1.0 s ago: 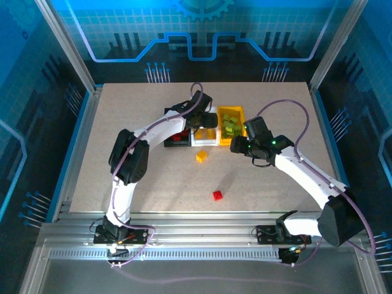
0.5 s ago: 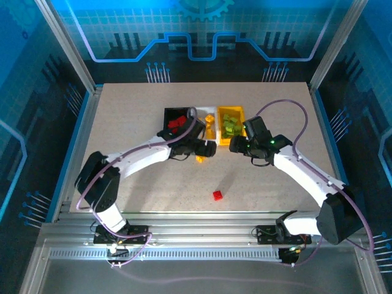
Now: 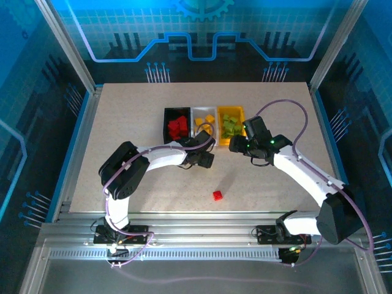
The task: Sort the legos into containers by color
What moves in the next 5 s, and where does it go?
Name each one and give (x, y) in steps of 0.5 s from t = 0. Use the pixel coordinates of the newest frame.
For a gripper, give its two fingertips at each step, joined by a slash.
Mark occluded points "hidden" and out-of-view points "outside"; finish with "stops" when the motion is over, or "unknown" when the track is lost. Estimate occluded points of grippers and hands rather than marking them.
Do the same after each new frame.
red lego brick: (217, 195) (217, 195) (217, 195) (217, 195) (217, 195) (217, 195) hidden hidden hidden (182, 125) (182, 125)
robot's left gripper: (192, 155)/(207, 160) (197, 155)/(204, 158) (201, 146)/(207, 147) (202, 120)/(209, 120) (196, 123)/(214, 121) (175, 146)/(195, 143) (158, 158)/(178, 152) (144, 161)/(164, 153) (142, 164)/(162, 156) (142, 163)/(162, 155) (140, 145)/(161, 138)
robot's right gripper: (234, 145)/(249, 148) (234, 145)/(249, 148) (234, 143)/(249, 146) (235, 145)/(250, 149) (224, 161)/(240, 161) (208, 194)/(223, 188) (214, 196)/(222, 193) (188, 152)/(194, 150) (173, 120)/(180, 119) (170, 113)/(184, 110) (202, 119)/(224, 117)

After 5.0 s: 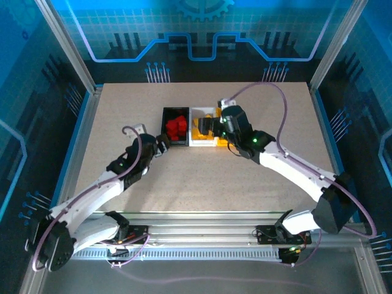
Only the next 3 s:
robot's left gripper: (140, 145)/(161, 137) (121, 129)/(143, 125) (125, 134)/(146, 133) (128, 141)/(149, 141) (124, 137)/(144, 135) stops
robot's right gripper: (203, 120)/(225, 118) (236, 129)/(258, 131) (244, 130)/(267, 130) (261, 128)/(285, 130) (260, 139)/(282, 139) (255, 140)/(276, 138) (255, 139)/(276, 138)

